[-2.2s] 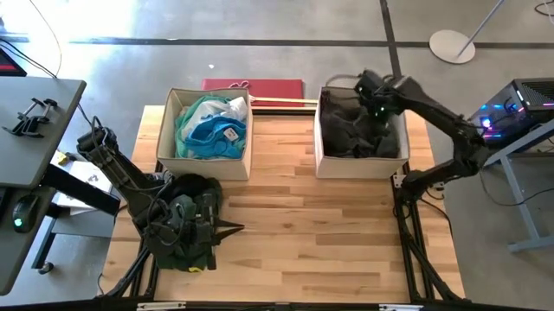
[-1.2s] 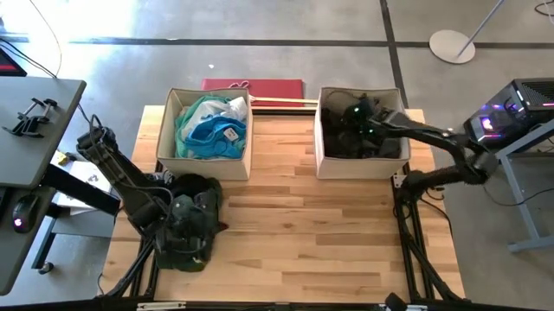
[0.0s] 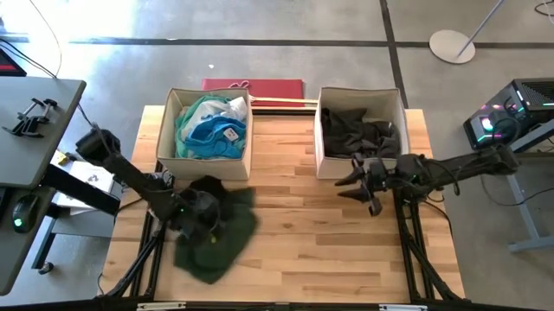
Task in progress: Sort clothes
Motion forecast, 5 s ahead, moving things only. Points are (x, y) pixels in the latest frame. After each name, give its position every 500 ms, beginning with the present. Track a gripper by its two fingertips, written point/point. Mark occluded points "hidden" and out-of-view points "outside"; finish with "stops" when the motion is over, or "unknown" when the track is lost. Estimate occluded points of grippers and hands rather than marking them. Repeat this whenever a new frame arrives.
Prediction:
dark green garment: (215, 235) (252, 225) (248, 225) (249, 225) (274, 196) (330, 125) (359, 119) (357, 131) (353, 134) (352, 133) (351, 140)
black garment: (203, 195) (213, 199) stops
robot's left gripper: (221, 219)/(221, 220) (251, 220)/(251, 220) (235, 208)/(235, 208) (231, 208)/(231, 208) (218, 198)/(222, 204) (224, 198)/(228, 205) (227, 195)/(231, 201) (227, 195)/(231, 201) (226, 204)/(230, 210) (220, 204)/(225, 209) (210, 202)/(215, 207)
robot's right gripper: (337, 193)/(334, 185) (316, 208)/(314, 200) (267, 231)/(261, 213) (252, 224)/(248, 210) (274, 215)/(273, 214) (326, 136)/(327, 135) (371, 96)/(371, 96) (351, 128)/(352, 127) (351, 142)/(357, 136) (346, 111)/(354, 105) (339, 138)/(344, 135)

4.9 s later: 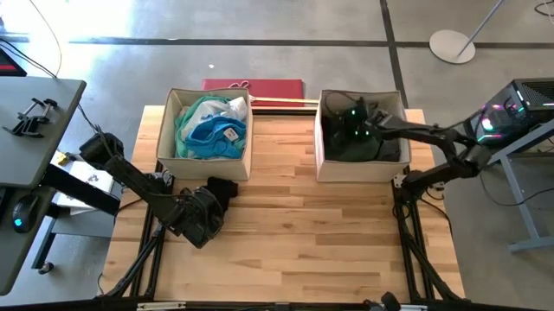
black garment: (216, 199) (216, 199) (225, 204) (258, 216) (270, 220) (270, 222) (273, 216) (288, 183) (327, 139) (344, 127) (346, 130)
robot's left gripper: (211, 203)/(216, 208) (210, 203)/(215, 207) (225, 219)/(225, 219) (261, 216)/(261, 216) (261, 210)/(261, 210) (273, 234)/(272, 241) (262, 204)/(263, 211) (254, 193)/(257, 200) (253, 189)/(256, 196) (257, 183)/(260, 190) (257, 184)/(260, 192)
robot's right gripper: (338, 133)/(343, 129) (332, 135)/(338, 129) (330, 134)/(334, 122) (317, 205)/(312, 190) (278, 218)/(277, 204) (275, 227)/(271, 211) (275, 224)/(273, 215) (284, 191)/(284, 189) (362, 108)/(363, 107) (356, 129)/(356, 129) (344, 145)/(345, 144)

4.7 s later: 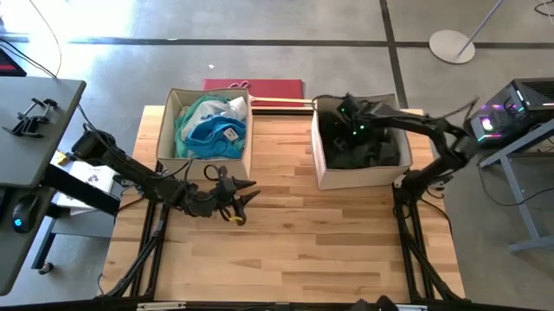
dark green garment: (350, 145) (350, 145) (350, 145) (350, 145) (348, 138) (348, 138) (348, 138) (340, 142) (333, 146) (325, 150) (325, 150)
black garment: (345, 130) (347, 130) (347, 130) (348, 130) (350, 119) (350, 119) (350, 119) (342, 123) (335, 127) (328, 131) (328, 131)
charcoal gray garment: (363, 146) (363, 146) (363, 146) (363, 146) (362, 138) (362, 138) (362, 138) (354, 143) (347, 147) (339, 151) (339, 151)
fabric bin of light clothes: (206, 134) (206, 134) (206, 134) (206, 134) (206, 134) (206, 134) (206, 134) (221, 136) (237, 139) (252, 141) (251, 141)
fabric bin of dark clothes: (360, 142) (360, 142) (360, 142) (360, 142) (360, 132) (360, 132) (360, 132) (353, 137) (346, 141) (338, 146) (338, 146)
robot's left gripper: (257, 183)/(260, 191) (257, 184)/(260, 192) (256, 185)/(259, 192) (256, 185)/(260, 192) (262, 171)/(266, 178) (245, 166)/(247, 178) (232, 157)/(233, 168) (248, 172)/(248, 172) (275, 174)/(275, 174) (286, 171)/(286, 171) (284, 162)/(284, 173)
robot's right gripper: (345, 142)/(345, 142) (343, 136)/(348, 131) (349, 132)/(355, 124) (342, 200)/(343, 189) (333, 174)/(337, 163) (337, 169)/(339, 156) (339, 169)/(341, 157) (323, 166)/(323, 166) (303, 173)/(303, 172) (300, 178)/(300, 177) (319, 176)/(318, 164)

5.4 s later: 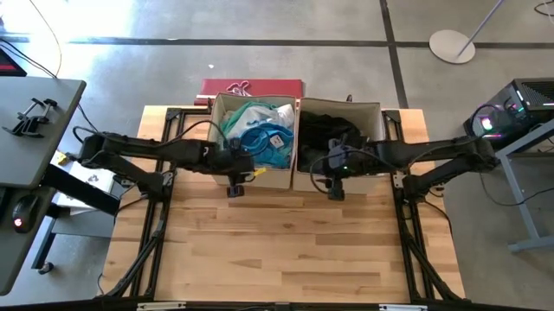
dark green garment: (325, 150) (325, 150) (318, 149) (316, 143) (316, 141) stops
black garment: (328, 131) (328, 131) (322, 130) (321, 126) (320, 123) (320, 122) (320, 122) (320, 122) (320, 122) (319, 122) (315, 120)
charcoal gray garment: (339, 151) (339, 151) (331, 151) (330, 146) (330, 143) (330, 143) (330, 143) stops
fabric bin of light clothes: (251, 141) (251, 141) (243, 143) (243, 137) (242, 134) stops
fabric bin of dark clothes: (338, 146) (338, 146) (332, 146) (330, 140) (330, 137) (330, 136) (330, 136) (330, 136) (330, 136) (328, 135) (325, 133)
robot's left gripper: (250, 164)/(250, 174) (248, 169)/(248, 171) (243, 174)/(243, 174) (242, 162)/(242, 162) (240, 156)/(240, 161) (234, 146)/(235, 152) (206, 131)/(210, 134) (192, 120)/(192, 120) (190, 117)/(190, 117) (207, 114)/(207, 114) (207, 110)/(207, 110)
robot's right gripper: (318, 180)/(318, 167) (297, 178)/(297, 176) (289, 176)/(289, 175) (288, 168)/(287, 167) (291, 166)/(287, 156) (313, 185)/(313, 171) (372, 162)/(376, 159) (379, 139)/(379, 139) (382, 117)/(382, 117) (362, 122)/(362, 122) (352, 117)/(352, 117)

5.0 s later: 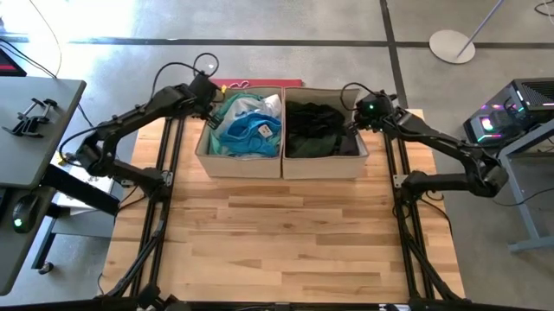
robot's left gripper: (207, 110)/(207, 110) (207, 110)/(207, 110) (226, 162)/(226, 162) (234, 159)/(234, 159) (214, 151)/(214, 151) (212, 166)/(212, 166) (220, 176)/(220, 176) stops
robot's right gripper: (352, 117)/(352, 117) (362, 108)/(362, 108) (363, 159)/(363, 159) (348, 191)/(348, 191) (363, 175)/(363, 175) (353, 184)/(353, 184) (348, 190)/(348, 190) (345, 191)/(345, 191) (344, 193)/(344, 193) (345, 193)/(345, 193) (350, 189)/(350, 189)

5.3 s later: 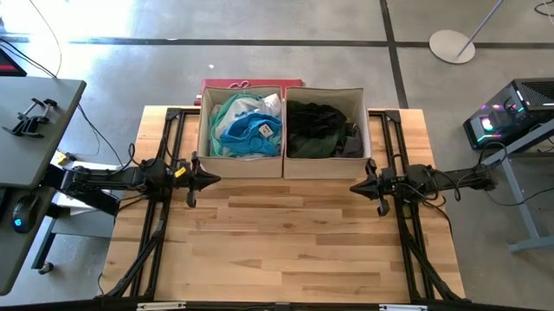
robot's right gripper: (350, 189)/(350, 189) (349, 189)/(349, 189) (349, 175)/(349, 175) (349, 188)/(349, 188) stops

